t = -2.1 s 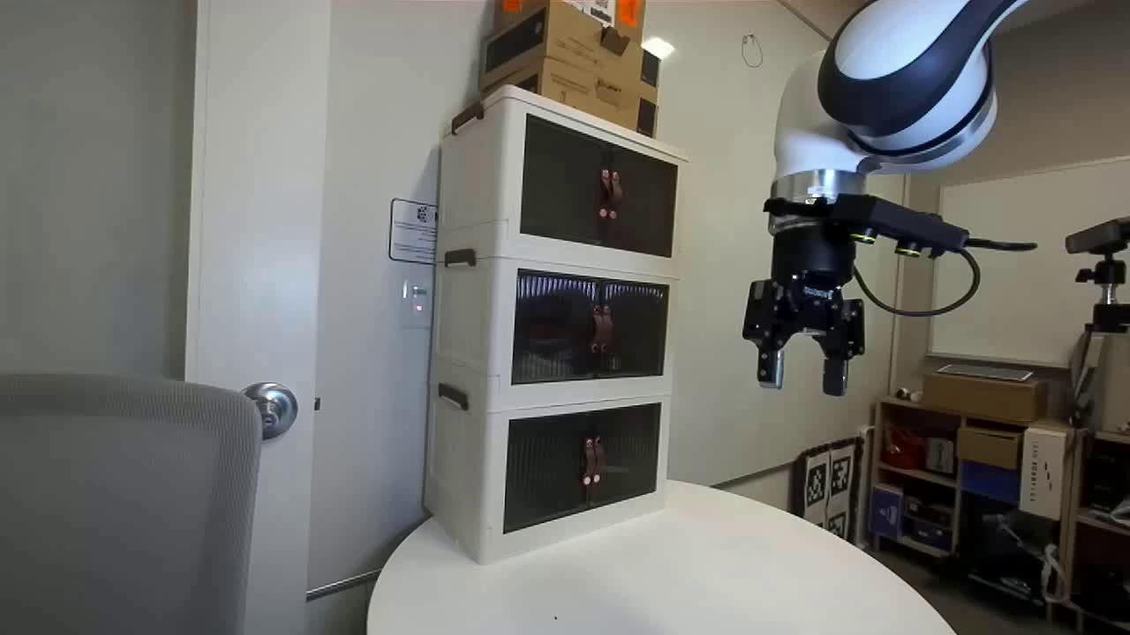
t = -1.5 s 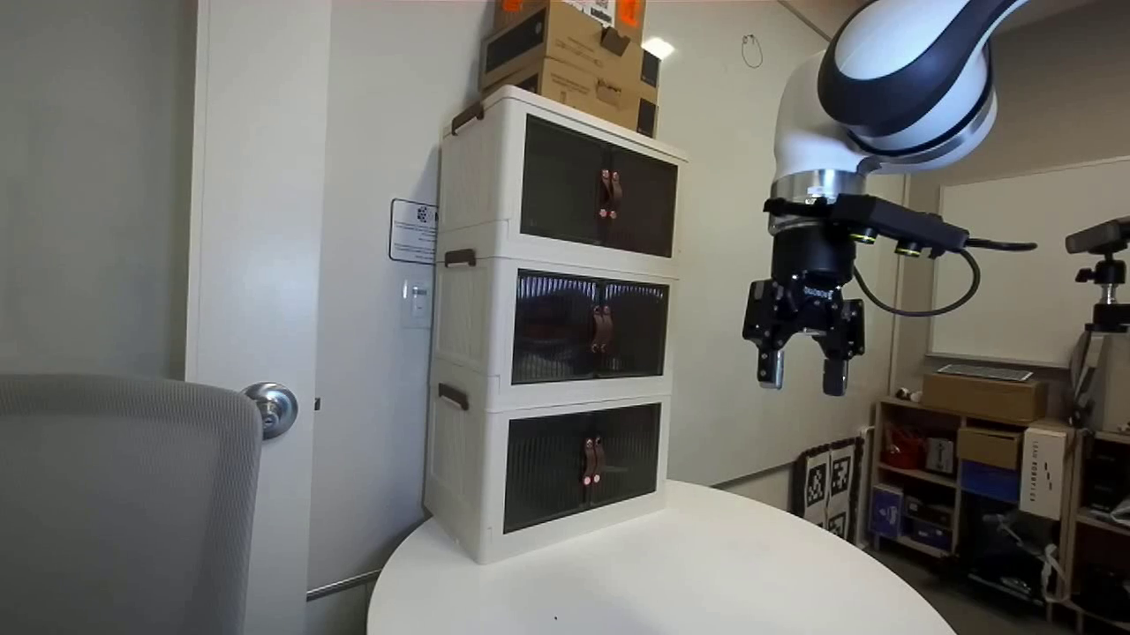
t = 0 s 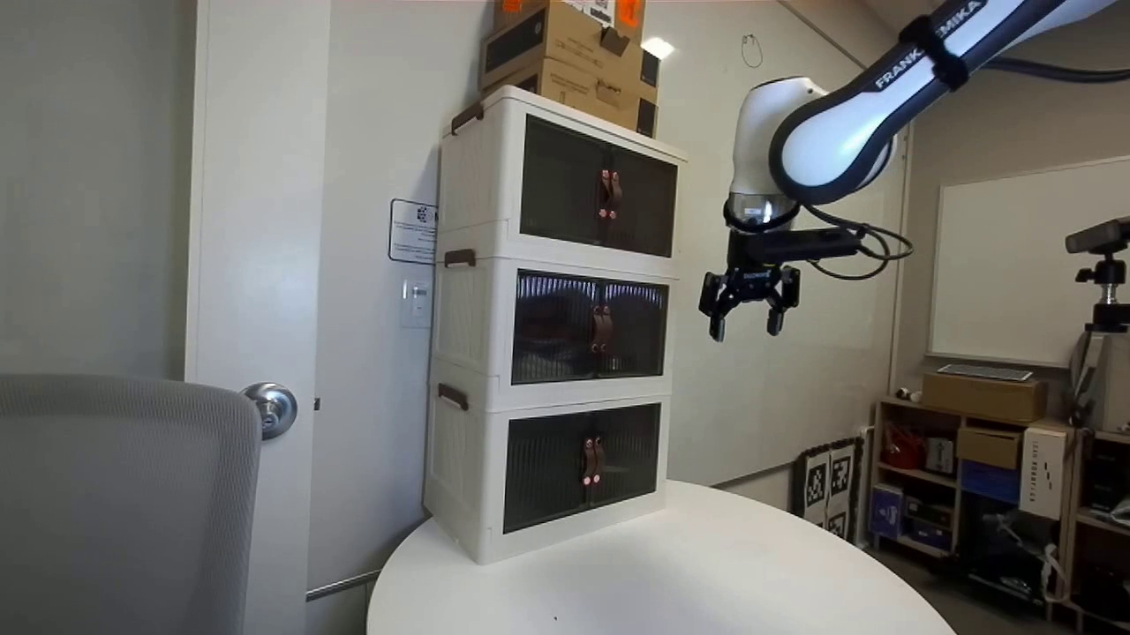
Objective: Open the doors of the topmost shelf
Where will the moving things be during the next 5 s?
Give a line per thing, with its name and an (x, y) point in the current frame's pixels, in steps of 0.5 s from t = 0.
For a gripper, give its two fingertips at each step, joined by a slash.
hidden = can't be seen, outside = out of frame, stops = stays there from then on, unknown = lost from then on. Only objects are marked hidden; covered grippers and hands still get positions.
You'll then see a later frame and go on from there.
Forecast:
gripper: (769, 333)/(718, 340) (700, 287)/(651, 292) (667, 242)/(619, 241) (645, 233)/(602, 226) (640, 224)/(598, 213) (641, 213)/(601, 202) (649, 204)/(609, 193) (652, 204)/(611, 197) (655, 202)/(613, 198) (672, 193)/(628, 193) (679, 186)/(631, 187)

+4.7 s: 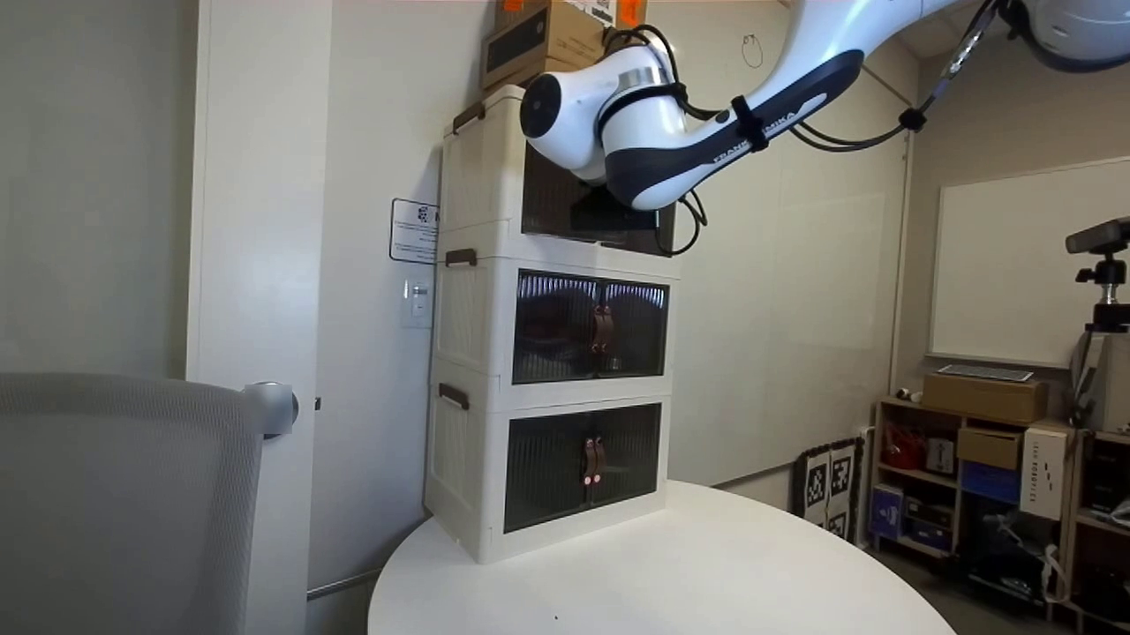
gripper: (676, 189)/(631, 191) (666, 192)/(617, 190) (618, 229)/(563, 221) (613, 242)/(559, 224) (624, 292)/(577, 270) (592, 336)/(539, 312) (692, 270)/(654, 264) (728, 193)/(708, 191) (722, 196)/(702, 186) (687, 217)/(669, 200) (667, 225)/(654, 208)

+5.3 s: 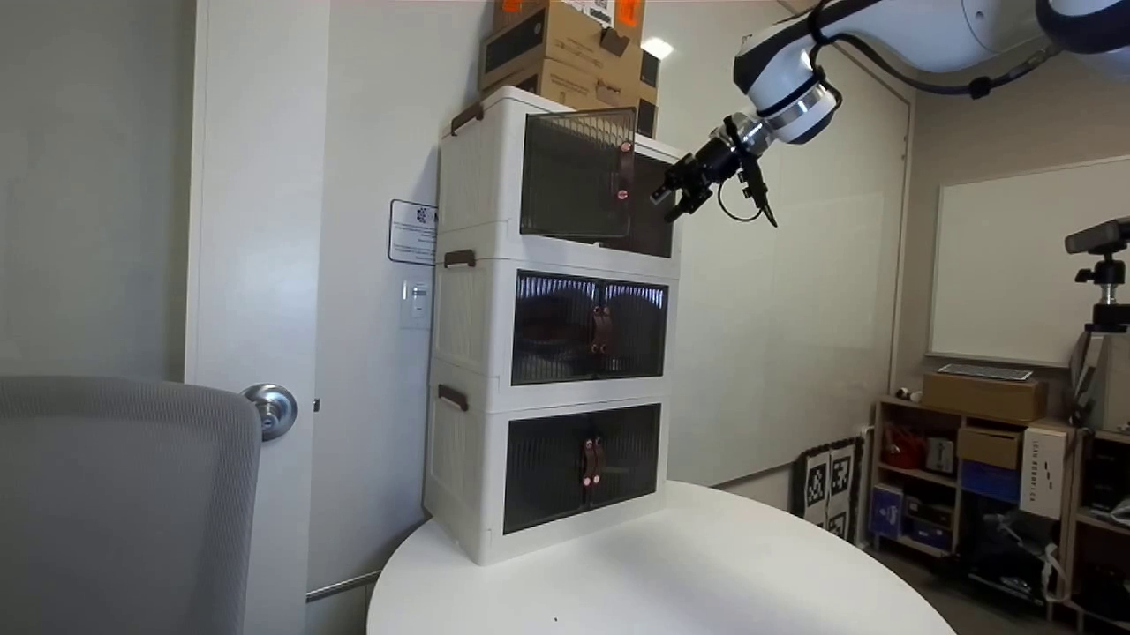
gripper: (668, 223)/(654, 206) (668, 223)/(654, 206) (668, 223)/(654, 206) (664, 222)/(651, 205) (644, 205)/(629, 192) (638, 207)/(623, 190) (632, 198)/(619, 180) (613, 197)/(600, 175) (612, 199)/(599, 178) (613, 200)/(600, 177) (625, 197)/(612, 173)

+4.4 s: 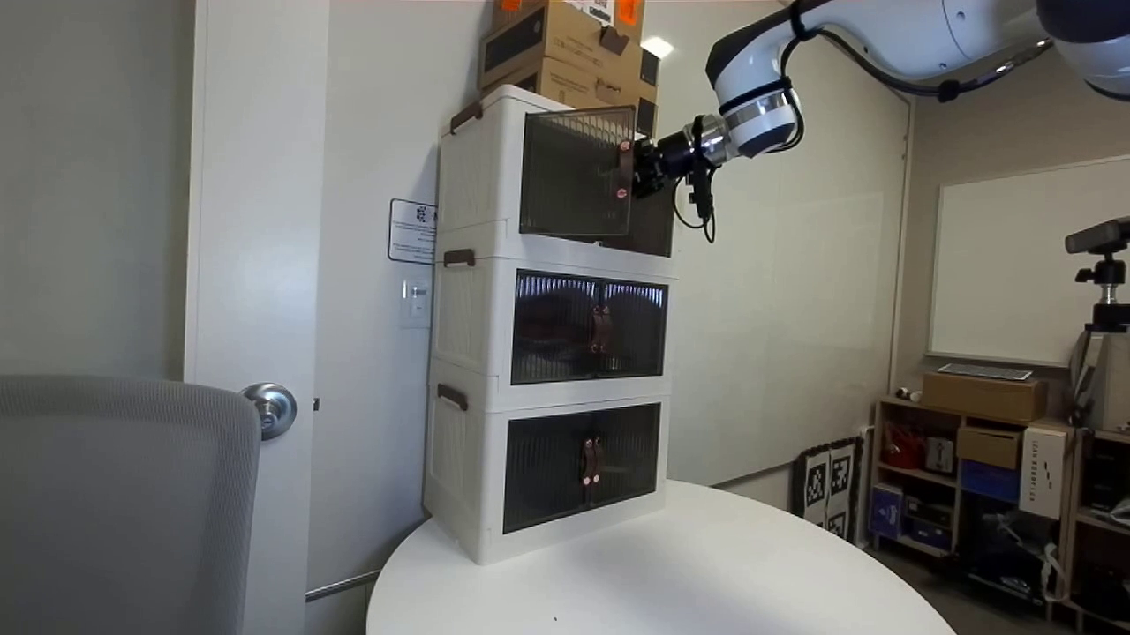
gripper: (612, 200)/(600, 177) (621, 198)/(609, 174) (650, 190)/(633, 165) (710, 177)/(683, 157) (754, 188)/(720, 182) (735, 140)/(702, 138) (700, 135)/(667, 128) (670, 141)/(635, 130) (665, 151)/(628, 145) (693, 133)/(655, 143) (737, 104)/(699, 126)

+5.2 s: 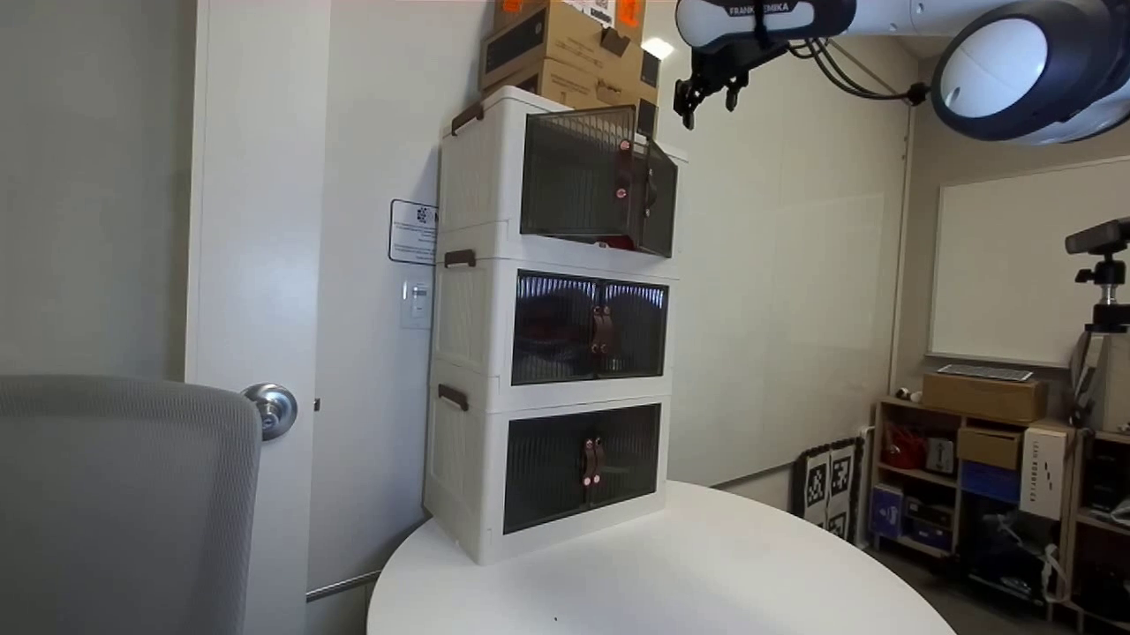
tinted cabinet door with brown handle: (660, 198) (660, 198) (665, 198) (670, 198) (688, 200) (705, 203) (715, 205) stops
gripper: (731, 107)/(693, 125) (687, 102)/(648, 102) (641, 138)/(607, 122) (653, 155)/(618, 144) (705, 158)/(669, 160) (738, 156)/(701, 164) (716, 123)/(681, 121) (697, 84)/(668, 65) (729, 110)/(699, 99) (734, 118)/(703, 114) (734, 118)/(703, 114)

